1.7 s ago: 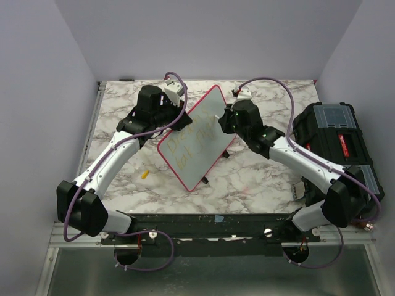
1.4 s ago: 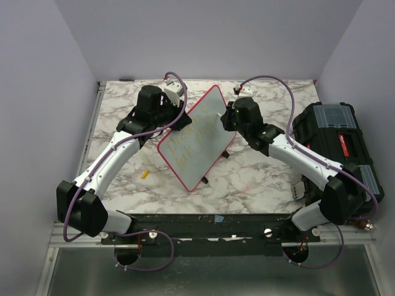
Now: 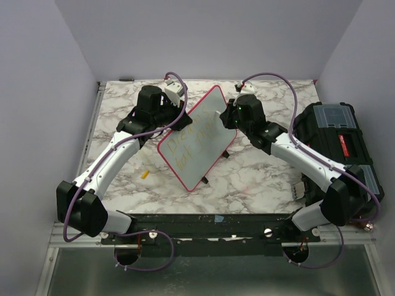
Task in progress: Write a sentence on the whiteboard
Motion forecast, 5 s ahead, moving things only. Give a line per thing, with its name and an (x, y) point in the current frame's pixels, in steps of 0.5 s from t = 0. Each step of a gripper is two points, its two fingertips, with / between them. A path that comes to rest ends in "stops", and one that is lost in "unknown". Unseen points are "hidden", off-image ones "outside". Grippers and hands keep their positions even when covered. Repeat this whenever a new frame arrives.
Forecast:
white marker: (223, 116) (223, 119) (224, 124) (225, 126) (227, 122) (232, 124) (233, 135) (230, 147) (224, 156) (217, 165) (210, 174)
robot's right gripper: (222, 116)/(224, 115) (221, 116)/(223, 116) (222, 124)/(223, 124) (223, 128)/(224, 127) (225, 122)/(227, 121) (233, 118)/(235, 118) (232, 137)/(233, 137) (228, 144)/(230, 144) (217, 160)/(218, 160) (212, 172)/(213, 171) (209, 176)/(210, 175)

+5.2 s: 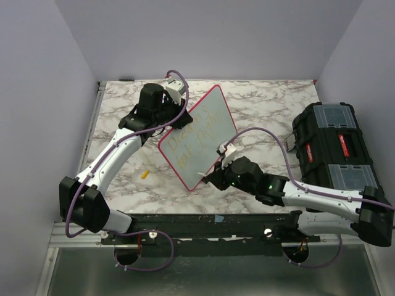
white marker: (207, 178) (204, 177) (204, 179) (206, 182) (204, 179) (204, 175) (206, 177) (209, 175) (211, 169) stops
robot's right gripper: (207, 176)/(208, 175) (202, 175)/(203, 174) (202, 176)/(203, 176) (204, 180)/(205, 179) (201, 176)/(203, 176) (202, 172)/(204, 171) (204, 173)/(205, 172) (207, 174)/(209, 173) (210, 169)/(212, 168) (207, 166)/(208, 166) (206, 170)/(208, 169)

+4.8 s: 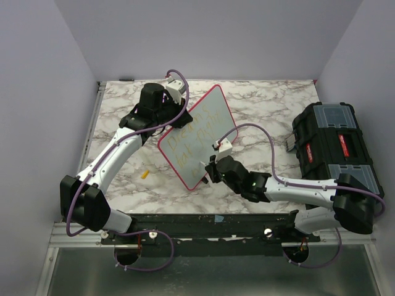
white marker: (209, 168) (209, 172) (209, 174) (210, 169) (209, 163) (209, 167) (210, 169) (212, 167) (215, 163) (215, 160) (216, 159)
robot's right gripper: (206, 167)/(207, 166) (206, 171)/(208, 171) (209, 172)/(211, 172) (210, 167)/(211, 166) (207, 163)/(209, 163) (206, 166)/(208, 166) (206, 170)/(208, 169) (212, 165)/(213, 164) (215, 161)/(217, 161) (214, 158)/(215, 157) (213, 157)/(215, 156)

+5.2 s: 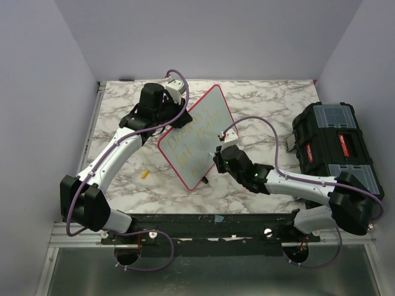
white marker: (216, 158) (217, 160) (218, 160) (219, 159) (220, 158) (221, 155) (220, 148) (231, 141) (239, 143) stops
robot's left gripper: (190, 117)/(191, 118) (190, 117)/(191, 118) (190, 117)/(191, 118) (190, 117)/(191, 118) (190, 117)/(191, 118) (190, 117)/(191, 118) (190, 117)/(191, 118) (190, 117)/(191, 118) (189, 118)/(190, 119) (186, 120)/(188, 120) (182, 122)/(184, 122)
robot's right gripper: (214, 158)/(216, 157) (217, 162)/(218, 162) (215, 155)/(217, 154) (215, 151)/(216, 151) (219, 157)/(220, 156) (220, 155)/(221, 155) (218, 146)/(220, 146) (230, 138)/(231, 138) (239, 141)/(241, 141) stops

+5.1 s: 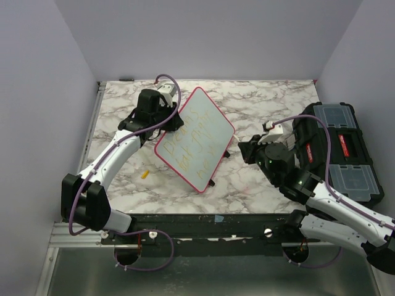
red-framed whiteboard: (195, 139) (195, 142) (201, 147) (211, 152) stops
yellow marker cap: (145, 175) (145, 175) (145, 175) (145, 175) (145, 175) (145, 175) (145, 175) (152, 175) (166, 177) stops
robot's left gripper: (179, 123)/(182, 123) (174, 129)/(179, 129) (176, 132)/(181, 132) (191, 137)/(197, 139) (187, 142)/(198, 145) (167, 138)/(183, 141) (139, 162)/(155, 158) (141, 172)/(155, 167) (150, 174)/(160, 170) (160, 176)/(169, 173) (165, 175)/(170, 173)

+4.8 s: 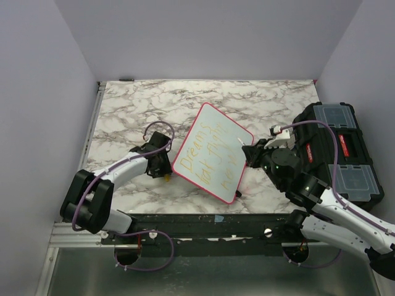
white marker: (246, 147) (247, 148) (244, 150) (241, 151) (234, 148) (225, 143) (215, 137) (204, 136) (199, 139) stops
yellow marker cap: (167, 177) (170, 178) hidden hidden (156, 147) (159, 139) (163, 130) (169, 128) (173, 127) stops
robot's left gripper: (164, 174)/(170, 172) (169, 175)/(171, 174) (171, 173)/(171, 173) (162, 161)/(163, 161) (154, 148)/(154, 147) (156, 135)/(156, 134) (161, 129)/(161, 129) (166, 126)/(166, 125) (170, 125)/(170, 125) stops
robot's right gripper: (245, 146)/(246, 146) (246, 146)/(248, 146) (246, 147)/(247, 147) (240, 149)/(241, 148) (231, 146)/(233, 145) (223, 142)/(224, 141) (212, 136)/(213, 135) (199, 136)/(200, 135) (194, 139)/(195, 138) stops

